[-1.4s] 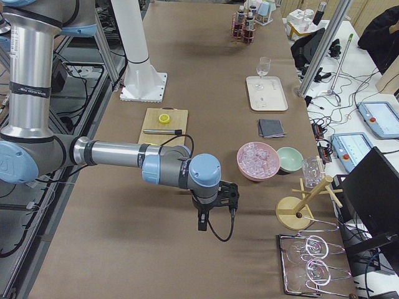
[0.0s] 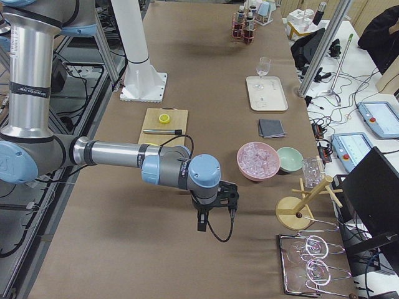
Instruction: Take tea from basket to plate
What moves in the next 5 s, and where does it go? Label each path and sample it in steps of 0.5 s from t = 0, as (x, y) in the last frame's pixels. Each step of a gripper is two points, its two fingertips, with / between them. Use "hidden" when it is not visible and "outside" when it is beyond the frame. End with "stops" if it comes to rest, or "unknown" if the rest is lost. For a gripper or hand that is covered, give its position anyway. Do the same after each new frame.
robot's right gripper: (205, 202)/(203, 225) (205, 202)/(203, 226) (205, 200)/(204, 224) (207, 196)/(207, 219) (207, 196)/(206, 220) (206, 195)/(205, 218) (208, 194)/(207, 217) (206, 194)/(205, 217) (205, 189)/(204, 212) (206, 187)/(205, 210) (208, 187)/(207, 210)

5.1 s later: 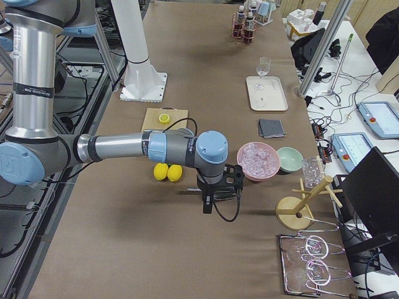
copper wire basket: (243, 27) (240, 27) (238, 26) (242, 23) (240, 21) (240, 25) (239, 32) (236, 40) (232, 49) (228, 58) (221, 64)
tea bottle with white cap 1: (249, 29) (247, 28) (245, 28) (250, 24) (248, 23) (249, 26) (248, 32) (244, 40) (240, 48) (237, 57) (230, 64)
tea bottle with white cap 2: (238, 23) (236, 22) (234, 20) (237, 17) (236, 16) (236, 19) (235, 26) (231, 33) (226, 41) (221, 50) (213, 56)
tea bottle with white cap 3: (251, 19) (248, 18) (245, 17) (249, 13) (248, 12) (248, 15) (247, 21) (244, 28) (239, 36) (233, 44) (226, 51)
robot's left gripper: outside outside outside outside outside outside outside (242, 5)/(239, 5) (238, 13)/(234, 13) (232, 21)/(228, 22) (227, 26)/(223, 27)
robot's right gripper: (208, 186)/(207, 209) (211, 185)/(211, 208) (213, 184)/(213, 206) (214, 182)/(214, 204) (214, 182)/(215, 204) (213, 181)/(213, 204) (213, 178)/(214, 200) (218, 163)/(221, 184) (223, 143)/(226, 163) (226, 129)/(231, 146) (229, 112)/(237, 129)

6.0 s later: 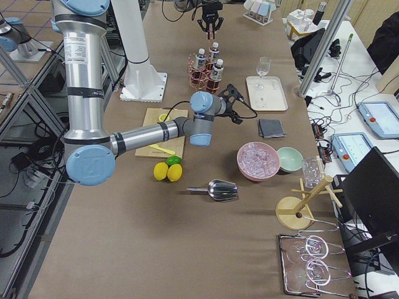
copper wire basket: (205, 75) (204, 83) (204, 85) stops
tea bottle with white cap 1: (214, 77) (213, 84) (212, 86) stops
tea bottle with white cap 2: (198, 68) (197, 75) (196, 77) stops
tea bottle with white cap 3: (211, 62) (211, 69) (211, 71) stops
robot's left gripper: (213, 41)/(209, 41) (208, 47)/(204, 48) (207, 49)/(203, 49) stops
robot's right gripper: (231, 105)/(242, 118) (233, 100)/(244, 112) (238, 93)/(249, 104) (240, 73)/(252, 84) (231, 64)/(244, 74) (219, 64)/(231, 75) (216, 62)/(228, 73) (213, 64)/(224, 74) stops

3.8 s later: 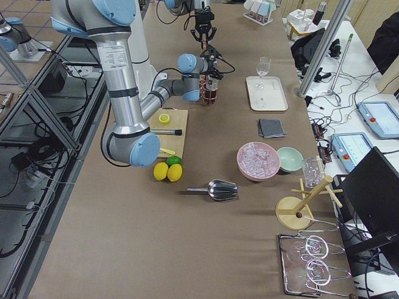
tea bottle with white cap 1: (211, 88) (211, 88) (211, 88) (211, 88) (211, 88) (211, 86) (211, 85) (210, 83) (208, 81) (210, 77) (212, 73)
robot's right gripper: (211, 65)/(222, 75) (211, 66)/(223, 75) (213, 66)/(224, 74) (213, 67)/(224, 74) (214, 68)/(224, 75) (215, 68)/(225, 75) (213, 68)/(222, 75) (214, 70)/(218, 73) (211, 66)/(216, 69) (211, 61)/(215, 64) (216, 59)/(220, 62)

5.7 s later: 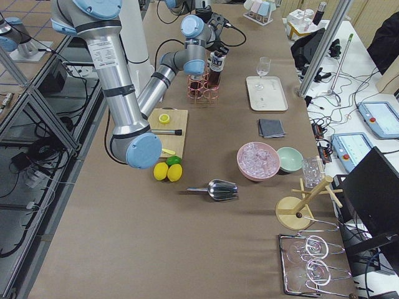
copper wire basket: (203, 87) (203, 87) (203, 87) (204, 86) (204, 85) (216, 76) (224, 66) (232, 56) (232, 48) (231, 41) (231, 33)
tea bottle with white cap 1: (216, 69) (238, 73) (260, 71) (268, 74) (273, 78) (274, 80) (272, 83) (269, 86) stops
tea bottle with white cap 2: (196, 78) (196, 78) (196, 78) (197, 77) (198, 75) (209, 68) (219, 59) (227, 49) (227, 42) (226, 35) (225, 28)
tea bottle with white cap 3: (211, 72) (211, 72) (211, 72) (211, 71) (212, 70) (223, 62) (231, 52) (238, 42) (237, 36) (236, 29) (234, 23)
robot's left gripper: (207, 50)/(203, 51) (208, 50)/(204, 51) (208, 51)/(204, 51) (208, 51)/(204, 51) (211, 49)/(207, 49) (219, 40)/(215, 40) (228, 30)/(225, 30) (235, 21)/(232, 22) (239, 11)/(236, 11) (240, 4)/(236, 4) (238, 1)/(235, 2)
robot's right gripper: (221, 49)/(226, 52) (241, 53)/(246, 56) (265, 52)/(271, 56) (281, 57)/(286, 60) (279, 62)/(284, 65) (280, 63)/(284, 66) (278, 67)/(282, 70) (275, 70)/(279, 73) (274, 72)/(278, 75) stops

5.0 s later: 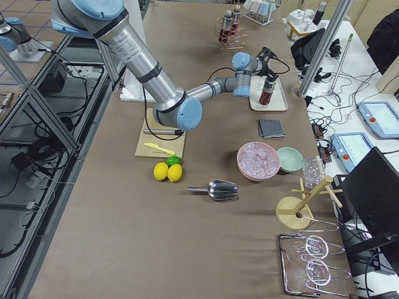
copper wire basket: (231, 33) (235, 31) (239, 29) (242, 28) (240, 31) stops
tea bottle with white cap 2: (225, 28) (230, 27) (235, 25) stops
tea bottle with white cap 3: (234, 22) (240, 22) (245, 21) stops
robot's left gripper: (238, 1)/(235, 2) outside/(238, 0) outside outside/(244, 0) (246, 1)/(243, 2) (246, 2)/(243, 3) (248, 1)/(240, 3) outside/(237, 1) outside outside outside
robot's right gripper: (271, 72)/(277, 77) (268, 67)/(278, 76) (272, 56)/(283, 65) (260, 70)/(269, 82) (251, 112)/(256, 125) (232, 145)/(233, 159) (212, 174)/(213, 192) (205, 185)/(203, 206) (202, 188)/(199, 210) (203, 188)/(200, 210) (208, 188)/(205, 209)

